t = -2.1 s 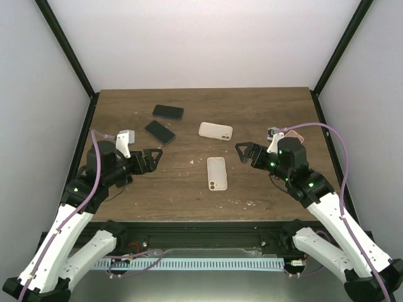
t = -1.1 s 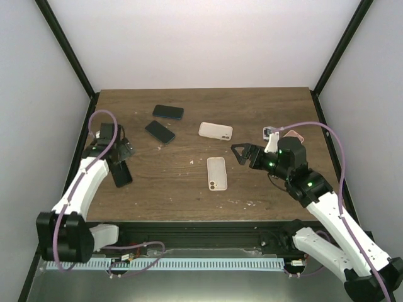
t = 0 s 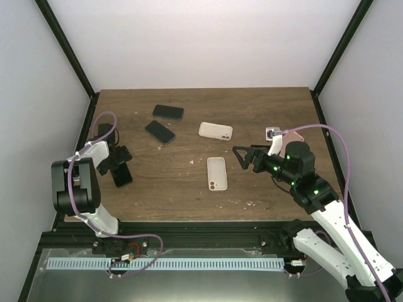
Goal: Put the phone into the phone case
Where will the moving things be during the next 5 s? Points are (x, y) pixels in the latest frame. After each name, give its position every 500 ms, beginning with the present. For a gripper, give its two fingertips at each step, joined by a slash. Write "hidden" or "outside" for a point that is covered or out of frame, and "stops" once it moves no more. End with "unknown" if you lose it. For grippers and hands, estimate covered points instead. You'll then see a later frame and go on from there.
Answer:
black phone: (120, 172) (120, 172) (128, 170) (131, 170) (137, 171) (149, 174) (160, 173) (162, 175) (172, 180) (186, 186) (191, 186)
beige phone case: (217, 174) (217, 174) (217, 174) (217, 174) (217, 174) (217, 174) (215, 174) (205, 181) (197, 188) stops
robot's left gripper: (107, 169)/(125, 158) (110, 170)/(127, 160) (120, 169)/(137, 160) (122, 171)/(137, 163) (124, 172)/(139, 164) (142, 171)/(157, 165) (153, 168)/(167, 163) (155, 171)/(169, 166) (165, 174)/(179, 170) (181, 183)/(196, 180) (185, 181)/(199, 177)
robot's right gripper: (234, 148)/(251, 146) (236, 148)/(253, 146) (236, 147)/(254, 146) (235, 147)/(253, 146) (231, 149)/(248, 150) (230, 169)/(237, 170) (225, 173)/(231, 174) (211, 180)/(214, 180) (201, 192)/(206, 193) (208, 196)/(213, 198) (204, 190)/(209, 191)

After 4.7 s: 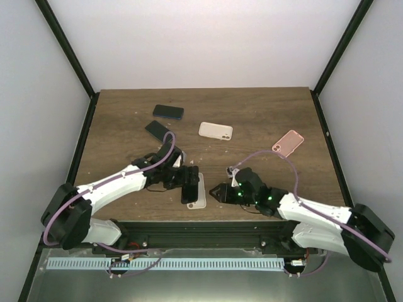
robot's left gripper: (184, 183)/(198, 180) (185, 181)/(199, 176) (185, 181)/(199, 177) (184, 180)/(202, 175) (177, 182)/(192, 178) (181, 187)/(193, 184) (183, 188)/(193, 186) (180, 186)/(189, 184) stops
robot's right gripper: (210, 192)/(216, 193) (200, 189)/(204, 190) (199, 192)/(199, 192) (202, 197)/(203, 197) (203, 198)/(203, 198) (200, 198)/(201, 199) (199, 199)/(200, 199) (202, 197)/(207, 197) (200, 187)/(203, 187) (199, 187)/(201, 187) (198, 187)/(200, 187)

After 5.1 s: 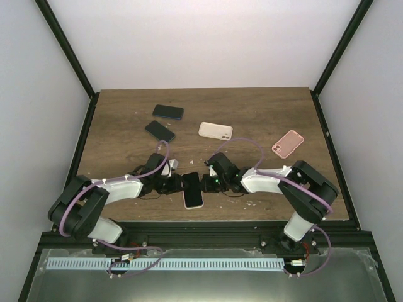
black phone: (192, 190) (192, 190) (192, 190) (189, 192) (186, 192) (183, 191) (182, 192) (182, 193) (184, 193) (186, 188) (194, 172)
beige phone case: (192, 191) (192, 191) (192, 191) (189, 192) (186, 193) (183, 192) (182, 192) (182, 194) (184, 194) (186, 189) (194, 172)
robot's left gripper: (184, 187)/(189, 186) (184, 186)/(189, 185) (181, 189)/(187, 187) (180, 192)/(185, 191) (178, 193)/(185, 191) (175, 194)/(183, 191) (175, 194)/(182, 192) (175, 195)/(181, 193) (176, 197)/(181, 195) (176, 196)/(185, 192) (184, 182)/(189, 181)
robot's right gripper: (198, 187)/(200, 187) (198, 185)/(204, 186) (193, 188)/(203, 190) (189, 188)/(198, 191) (188, 188)/(196, 192) (185, 186)/(192, 190) (185, 187)/(190, 190) (185, 189)/(189, 190) (186, 191)/(188, 192) (189, 187)/(191, 188) (200, 170)/(201, 170)

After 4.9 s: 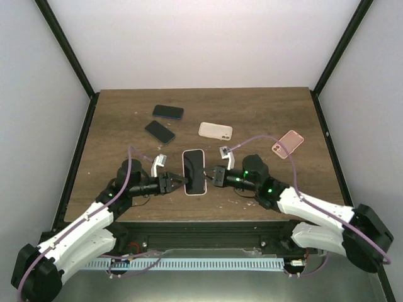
black phone: (194, 172) (192, 171) (193, 175) (200, 183) (203, 184) (203, 178) (202, 170) (202, 165) (203, 167) (204, 171) (204, 172)
beige phone case: (194, 172) (192, 172) (193, 175) (200, 183) (203, 184) (203, 178) (202, 170) (202, 165) (203, 167) (204, 171) (204, 172)
robot's left gripper: (183, 183)/(188, 181) (191, 181)/(192, 181) (192, 184)/(192, 184) (197, 195)/(197, 195) (199, 192)/(199, 193) (200, 192)/(200, 193) (199, 178)/(199, 179) (200, 174)/(200, 174) (200, 177)/(200, 177) (201, 182)/(200, 182) (200, 182)/(200, 183)
robot's right gripper: (199, 172)/(200, 172) (198, 170)/(199, 170) (202, 173)/(204, 172) (204, 162)/(212, 160) (211, 168)/(214, 167) (216, 169)/(217, 169) (210, 179)/(215, 177) (211, 181)/(212, 181) (214, 186)/(214, 184) (219, 185)/(218, 180) (215, 183)/(215, 180)

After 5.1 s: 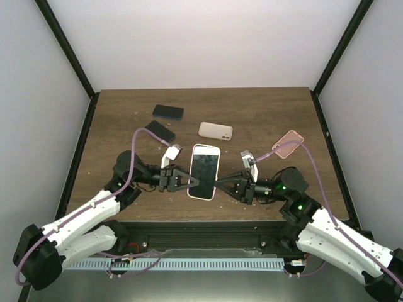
black phone: (203, 172) (202, 176) (203, 179) (204, 169) (204, 164) (203, 165) (208, 166) (201, 160) stops
beige phone case: (203, 172) (202, 176) (203, 179) (204, 170) (204, 165) (203, 165) (208, 166) (201, 161) stops
robot's left gripper: (200, 182)/(200, 183) (198, 185)/(197, 186) (198, 188)/(197, 189) (202, 178)/(201, 179) (201, 173)/(202, 174) (191, 165)/(199, 170) (170, 159)/(188, 164) (160, 163)/(179, 165) (160, 165)/(179, 166) (152, 165)/(171, 158) (151, 146)/(166, 135)
robot's right gripper: (215, 183)/(215, 182) (214, 188)/(214, 187) (215, 198)/(212, 192) (213, 186)/(213, 177) (209, 180)/(209, 179) (207, 178)/(207, 178) (215, 179)/(216, 179) (206, 168)/(207, 168) (208, 162)/(215, 163) (210, 150)/(227, 154) (217, 151)/(234, 154)

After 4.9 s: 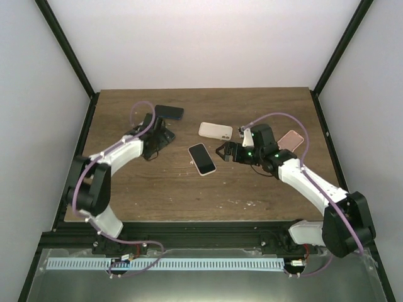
dark green-edged phone: (160, 132) (160, 132) (160, 132) (159, 133) (156, 137) (157, 140) (159, 138) (159, 141) (162, 149) (164, 156) (164, 162)
robot's left gripper: (150, 150)/(165, 138) (151, 137)/(166, 126) (151, 138)/(167, 128) (152, 136)/(167, 127) (150, 144)/(164, 136) (148, 142)/(165, 137) (150, 137)/(165, 133) (151, 140)/(165, 137) (155, 149)/(169, 145) (157, 153)/(172, 149) (157, 160)/(171, 156)
robot's right gripper: (217, 151)/(234, 154) (217, 154)/(234, 156) (217, 155)/(235, 157) (217, 155)/(235, 157) (218, 155)/(235, 158) (220, 146)/(239, 147) (222, 141)/(240, 139) (216, 126)/(231, 122) (217, 124)/(226, 120) (219, 126)/(222, 124) (228, 137)/(228, 137)

